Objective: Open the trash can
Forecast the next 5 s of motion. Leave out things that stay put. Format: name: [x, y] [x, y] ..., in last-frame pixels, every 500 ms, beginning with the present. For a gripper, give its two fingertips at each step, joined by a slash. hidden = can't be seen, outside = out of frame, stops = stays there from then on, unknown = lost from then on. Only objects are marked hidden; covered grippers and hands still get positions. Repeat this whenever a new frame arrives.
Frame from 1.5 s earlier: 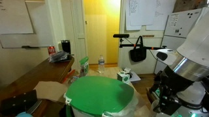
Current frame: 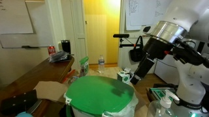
gripper: [135, 75]/[132, 83] [130, 72]/[127, 75] [127, 74]/[125, 79] [126, 75]/[124, 80] [124, 74]/[121, 75] [124, 76]/[119, 72] [127, 82]/[123, 78] [126, 84]/[123, 80] [123, 86]/[120, 80] [120, 88]/[117, 82] [117, 87]/[114, 79]

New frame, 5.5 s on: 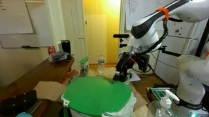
gripper: [118, 88]/[116, 82] [118, 87]/[116, 81] [118, 84]/[116, 78] [118, 79]/[116, 71] [117, 73]/[116, 66] [122, 79]/[118, 75] [122, 80]/[117, 75] [121, 81]/[115, 74] [120, 84]/[114, 76] [119, 87]/[113, 79] [119, 87]/[113, 79]

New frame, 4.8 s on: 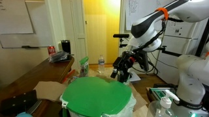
trash can with green lid: [97, 97] [97, 96] [97, 94] [97, 91] [97, 88] [96, 85] [96, 82] [94, 81] [93, 80] [90, 79] [88, 76]
gripper: [119, 87]/[113, 79] [118, 85]/[113, 76] [117, 80]/[113, 70] [115, 76]/[113, 67] [110, 71]/[108, 62] [106, 68]/[104, 57] [102, 62]/[102, 47] [94, 61]/[94, 43] [85, 58]/[83, 34] [78, 53]/[77, 23] [74, 52]/[73, 18]

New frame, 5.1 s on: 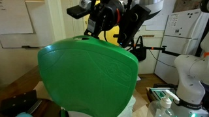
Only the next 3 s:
gripper: [74, 52]/[72, 18] [73, 52]/[71, 21] [77, 49]/[74, 21] [83, 46]/[80, 21] [90, 47]/[87, 26] [101, 44]/[98, 29] [112, 47]/[111, 38]

